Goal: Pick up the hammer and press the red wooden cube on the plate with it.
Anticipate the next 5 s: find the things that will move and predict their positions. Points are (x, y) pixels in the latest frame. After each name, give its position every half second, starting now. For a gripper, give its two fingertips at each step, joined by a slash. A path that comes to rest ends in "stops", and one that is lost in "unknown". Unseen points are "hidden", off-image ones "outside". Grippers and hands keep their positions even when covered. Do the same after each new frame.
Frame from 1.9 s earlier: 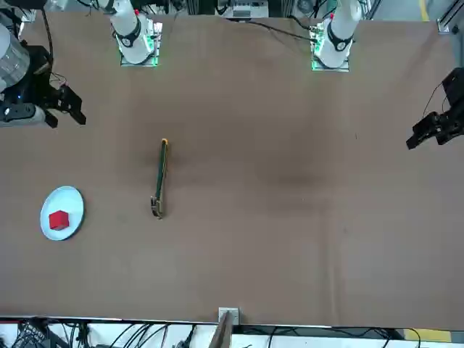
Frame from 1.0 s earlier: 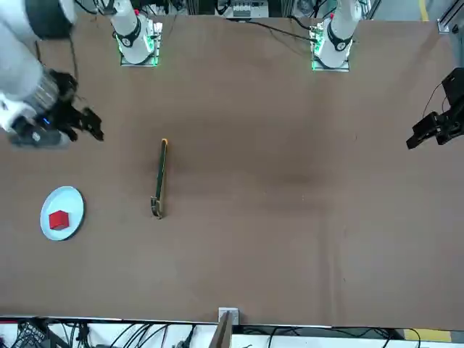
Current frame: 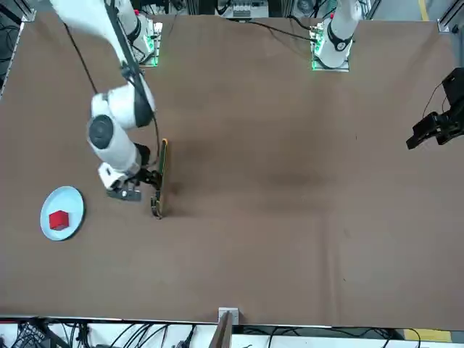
green-handled claw hammer: (160, 181) (160, 181) (160, 181) (160, 181) (126, 180) (80, 177) (53, 174) (54, 174) (59, 182) (44, 186) (49, 183)
left gripper: (160, 186)/(139, 187) (165, 191)/(145, 191) (167, 193)/(152, 193) (164, 193)/(155, 192) (129, 192)/(121, 191) (84, 191)/(75, 189) (58, 187)/(49, 186) (59, 188)/(49, 186) (64, 196)/(54, 194) (49, 198)/(39, 196) (56, 196)/(46, 195)

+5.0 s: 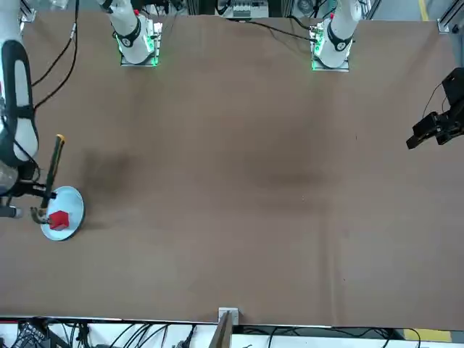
green-handled claw hammer: (49, 183) (59, 188) (57, 187) (56, 187) (54, 186) (68, 182) (118, 184) (149, 186) (154, 187) stops
left gripper: (56, 196)/(46, 195) (64, 201)/(54, 199) (63, 200)/(53, 199) (62, 200)/(52, 198) (61, 199)/(51, 198) (75, 195)/(65, 194) (124, 197)/(114, 196) (154, 199)/(145, 199) (159, 200)/(151, 199) stops

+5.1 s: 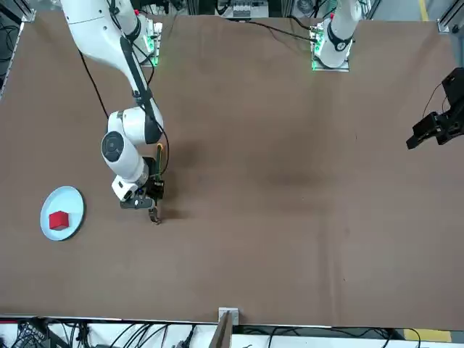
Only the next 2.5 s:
left gripper: (162, 199)/(154, 198) (166, 196)/(147, 197) (145, 185)/(122, 185) (111, 165)/(85, 168) (83, 148)/(55, 152) (72, 141)/(43, 144)

